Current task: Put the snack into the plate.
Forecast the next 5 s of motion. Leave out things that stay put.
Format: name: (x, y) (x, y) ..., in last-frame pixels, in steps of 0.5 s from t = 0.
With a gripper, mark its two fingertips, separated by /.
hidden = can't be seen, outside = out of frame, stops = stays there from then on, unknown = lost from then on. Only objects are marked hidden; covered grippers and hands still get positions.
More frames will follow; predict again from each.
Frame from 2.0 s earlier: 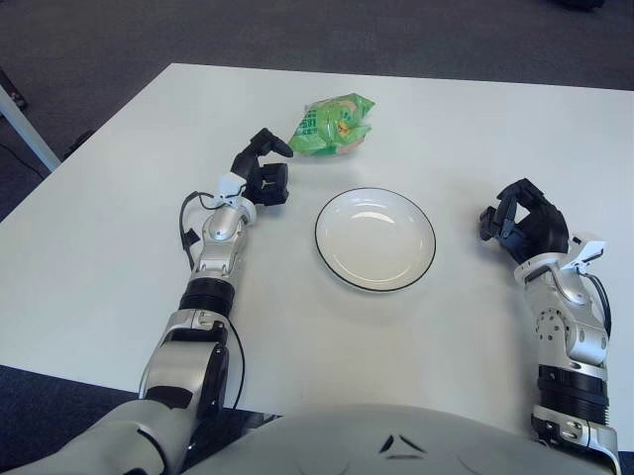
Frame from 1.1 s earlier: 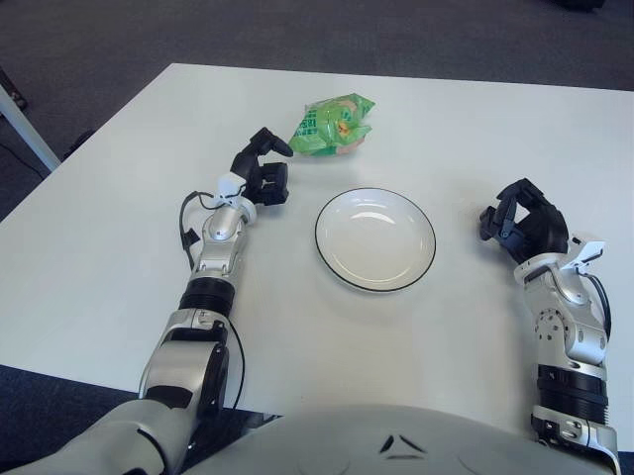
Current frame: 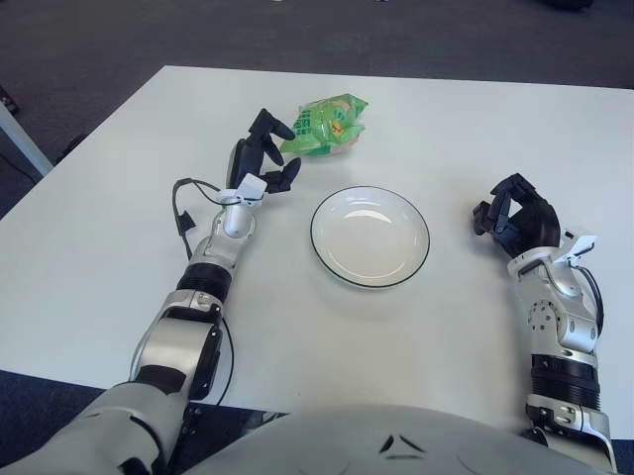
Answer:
left gripper: (298, 158)/(294, 138) (305, 177)/(294, 119) (313, 183)/(298, 104) (320, 180)/(309, 94) (328, 173)/(328, 88) (331, 169)/(338, 85) (331, 165)/(342, 82) (328, 160)/(339, 83) (323, 155)/(333, 87) (318, 150)/(327, 91) (313, 146)/(321, 96)

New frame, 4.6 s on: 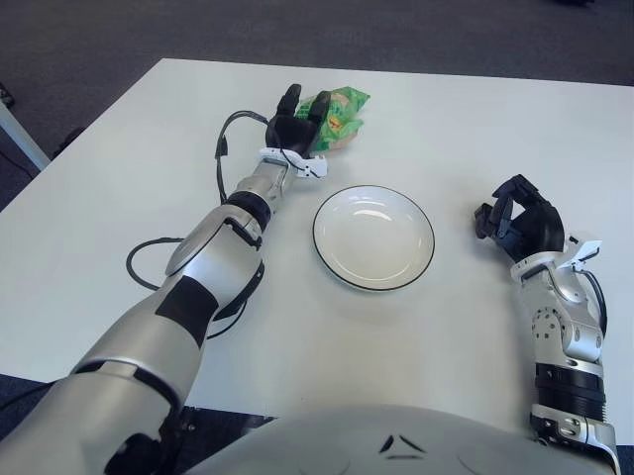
green snack bag: (327, 120) (324, 122) (321, 125) (319, 128) (310, 132) (304, 133) (299, 133) (287, 136) (275, 140) (270, 141) (278, 146)
left gripper: (317, 148)/(326, 92) (313, 145)/(320, 97) (308, 141)/(313, 102) (304, 142)/(310, 105) (286, 149)/(295, 110) (278, 149)/(284, 111) (272, 147)/(274, 112) (262, 140)/(262, 100) (251, 133)/(250, 88) (247, 133)/(243, 85) (251, 139)/(253, 103)

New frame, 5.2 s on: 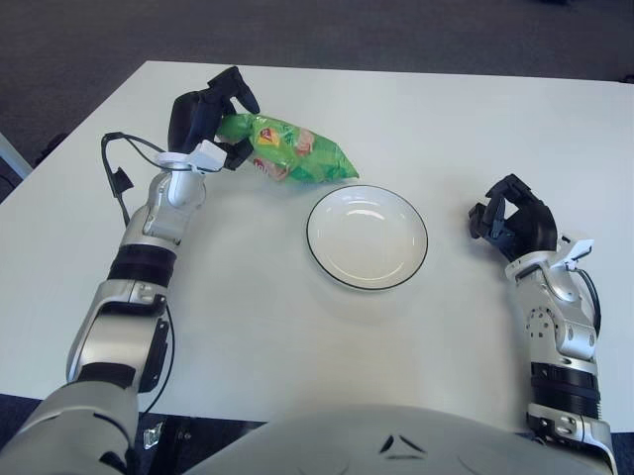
left gripper: (252, 142)/(258, 113) (247, 139)/(255, 111) (243, 151)/(244, 112) (243, 170)/(254, 103) (245, 179)/(258, 88) (246, 179)/(257, 83) (246, 179)/(257, 83) (274, 165)/(286, 82) (303, 152)/(316, 82) (326, 143)/(340, 83) (319, 149)/(331, 89)

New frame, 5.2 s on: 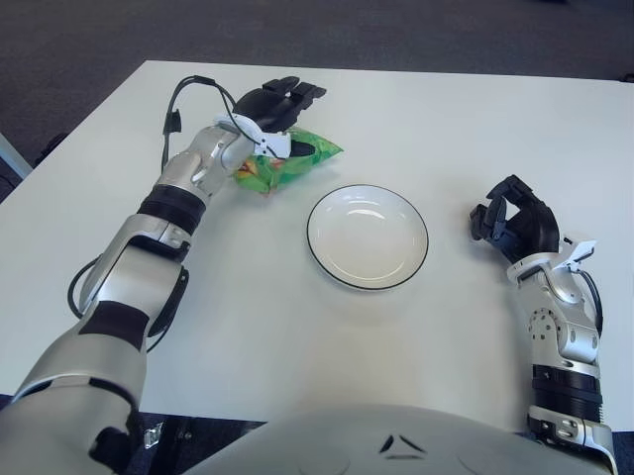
green snack bag: (270, 157) (266, 156) (258, 150) (248, 148) (233, 153) (216, 157) (205, 155) (201, 153) (201, 151) (214, 147) (236, 142)
left gripper: (315, 149)/(326, 91) (310, 149)/(317, 93) (303, 156)/(309, 106) (294, 165)/(297, 118) (284, 169)/(279, 124) (272, 167)/(255, 123) (264, 163)/(238, 118) (256, 160)/(236, 114) (245, 158)/(239, 112) (249, 157)/(255, 117) (263, 156)/(281, 122)

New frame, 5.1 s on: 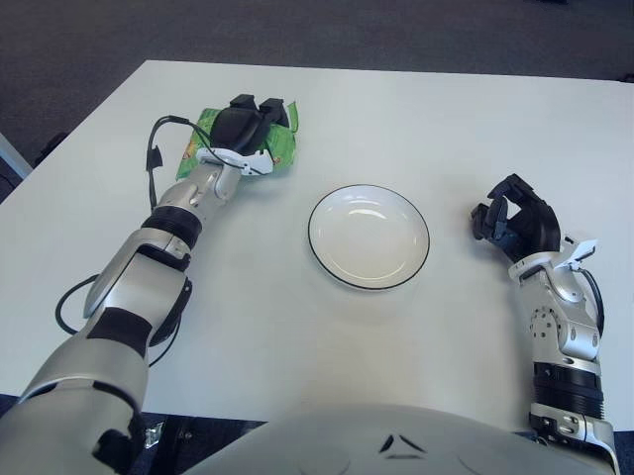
green snack bag: (241, 142) (274, 111) (308, 106) (346, 131) (361, 163) (361, 181) (362, 198) (357, 204) (359, 211) (364, 218) (369, 220)
left gripper: (266, 156)/(286, 123) (293, 142)/(321, 105) (308, 144)/(347, 110) (324, 171)/(371, 149) (329, 198)/(379, 186) (332, 214)/(381, 204) (341, 230)/(390, 225) (344, 240)/(394, 237) (343, 257)/(403, 242) (338, 269)/(418, 233) (337, 260)/(434, 209)

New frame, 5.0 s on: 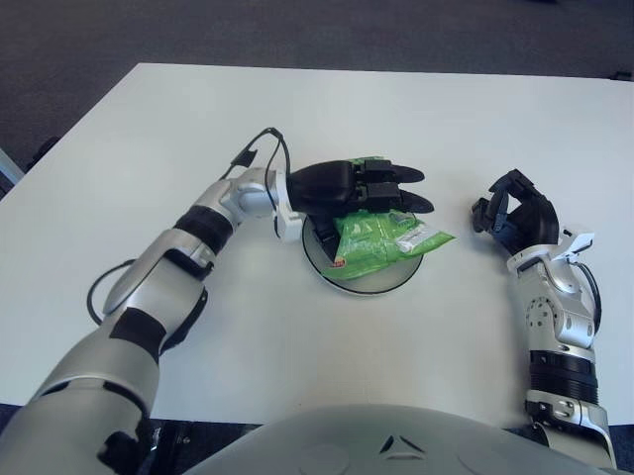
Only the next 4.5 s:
green snack bag: (369, 220) (365, 220) (356, 229) (347, 238) stops
left gripper: (337, 260)/(434, 209) (329, 244)/(438, 184) (310, 230)/(430, 183) (292, 215)/(422, 181) (289, 219)/(418, 175) (298, 216)/(406, 156) (299, 188)/(368, 113) (282, 154)/(302, 88) (279, 146)/(275, 94) (286, 154)/(275, 122)

